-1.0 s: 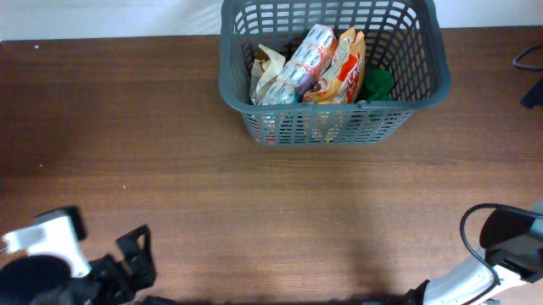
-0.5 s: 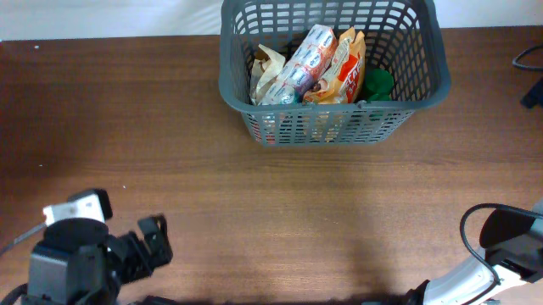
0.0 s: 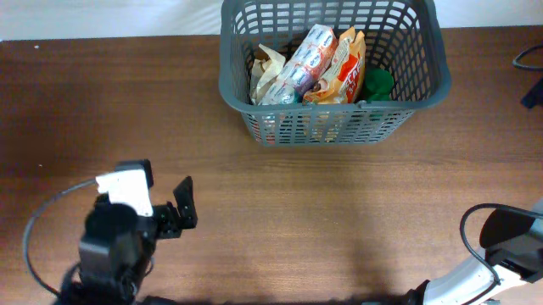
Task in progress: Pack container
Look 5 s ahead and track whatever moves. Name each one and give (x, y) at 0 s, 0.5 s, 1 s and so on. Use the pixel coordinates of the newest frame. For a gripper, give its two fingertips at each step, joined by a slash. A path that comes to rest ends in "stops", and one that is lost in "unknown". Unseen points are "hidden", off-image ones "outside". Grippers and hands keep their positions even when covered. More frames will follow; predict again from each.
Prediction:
robot's left gripper: (135, 183)/(188, 179) (145, 187)/(193, 189) (146, 191)/(194, 198) (148, 185)/(196, 193) stops
robot's right gripper: (535, 109)/outside (535, 110)/outside (535, 110)/outside (535, 110)/outside (535, 110)/outside (535, 110)/outside (535, 110)/outside (535, 110)/outside (540, 100)/outside outside (489, 95)/outside

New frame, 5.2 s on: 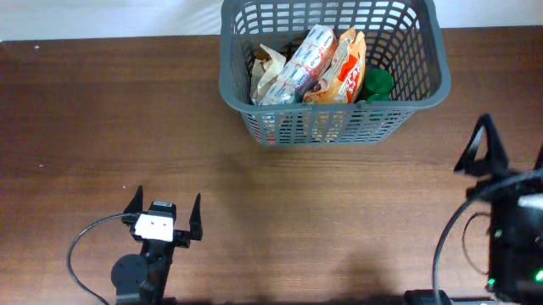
robot's right gripper: (484, 119)/(541, 136) (431, 155)/(483, 161) (408, 163)/(456, 166) (399, 171)/(444, 173) (396, 178)/(441, 180) (393, 180)/(437, 182) stops

